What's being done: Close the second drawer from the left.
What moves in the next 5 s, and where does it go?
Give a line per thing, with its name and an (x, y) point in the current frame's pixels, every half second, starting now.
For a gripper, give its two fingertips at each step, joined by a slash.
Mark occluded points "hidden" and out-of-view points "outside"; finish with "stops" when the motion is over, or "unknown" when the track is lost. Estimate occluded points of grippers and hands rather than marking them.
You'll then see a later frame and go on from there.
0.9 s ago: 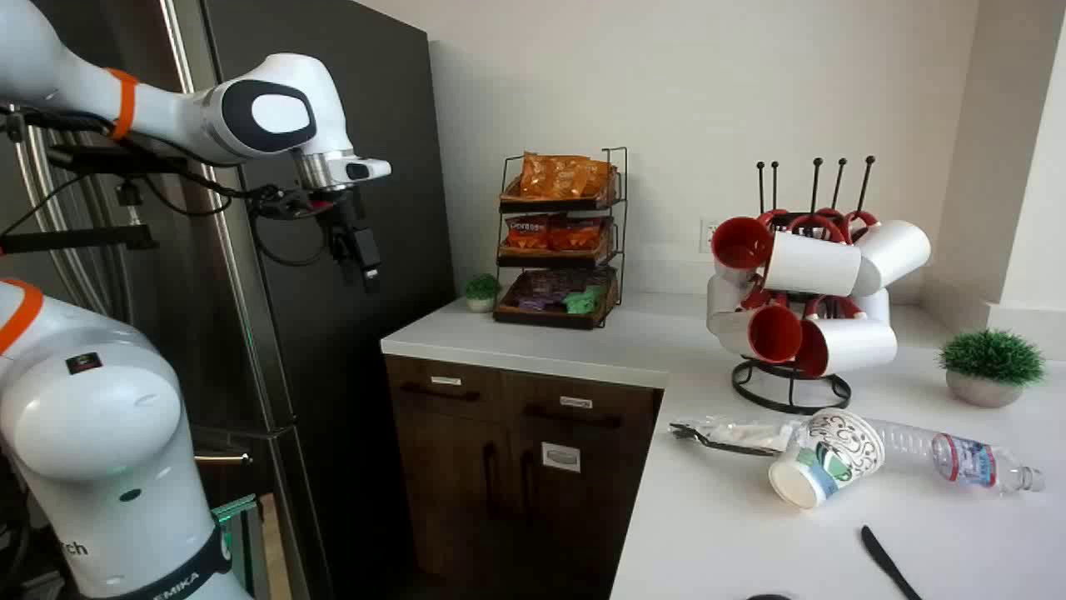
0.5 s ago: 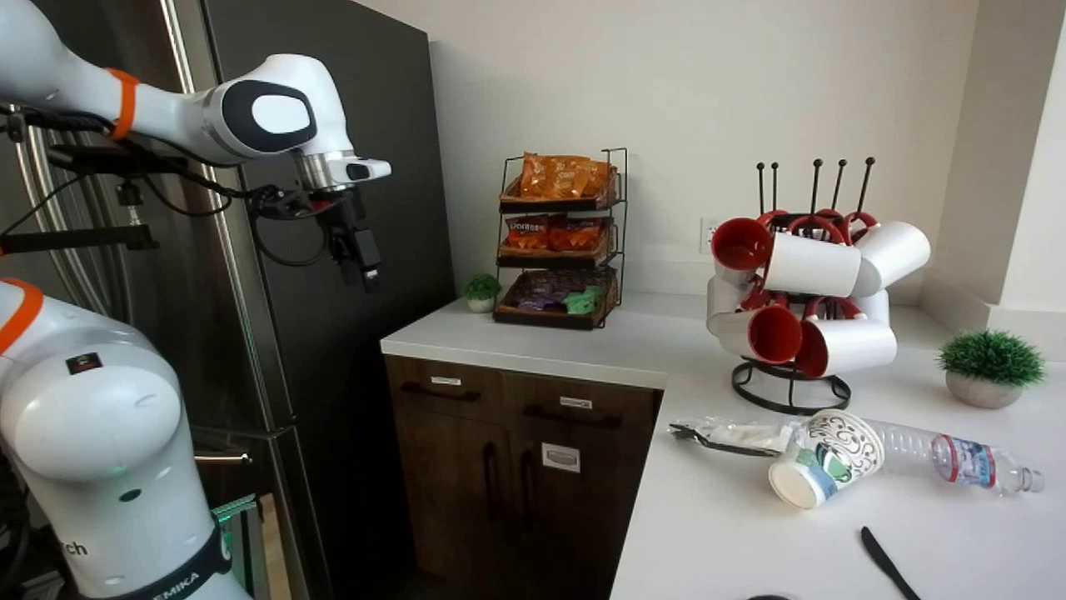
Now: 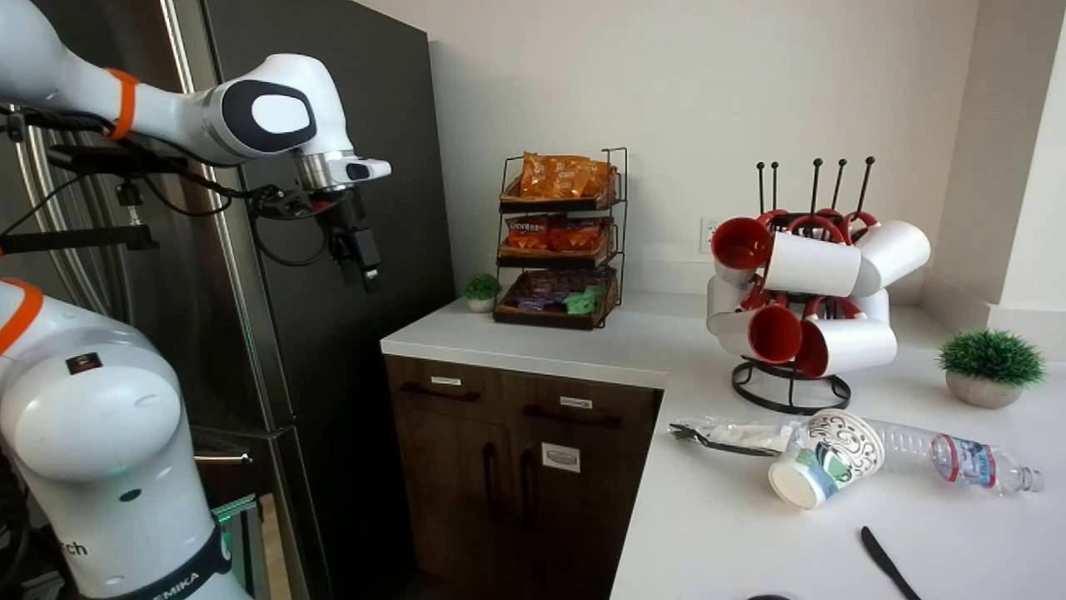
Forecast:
gripper: (376, 291)/(355, 284) (376, 291)/(356, 284) (414, 304)/(388, 296) (473, 334)/(441, 326) (513, 371)/(480, 365) (516, 371)/(482, 365) (529, 366)/(493, 365) (558, 372)/(523, 370) (550, 388)/(517, 385) stops

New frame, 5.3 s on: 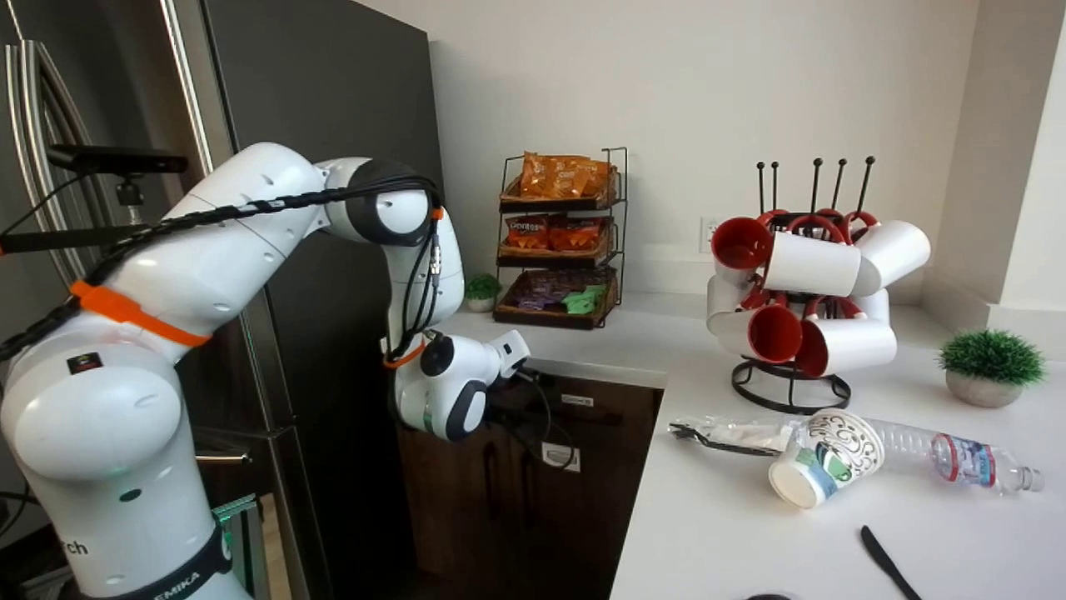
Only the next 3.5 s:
gripper: (547, 379)/(516, 373) (550, 379)/(518, 373) (549, 378)/(516, 376) (550, 377)/(516, 376) (550, 378)/(516, 377) (560, 370)/(526, 366) (568, 347)/(536, 339) (549, 318)/(521, 312)

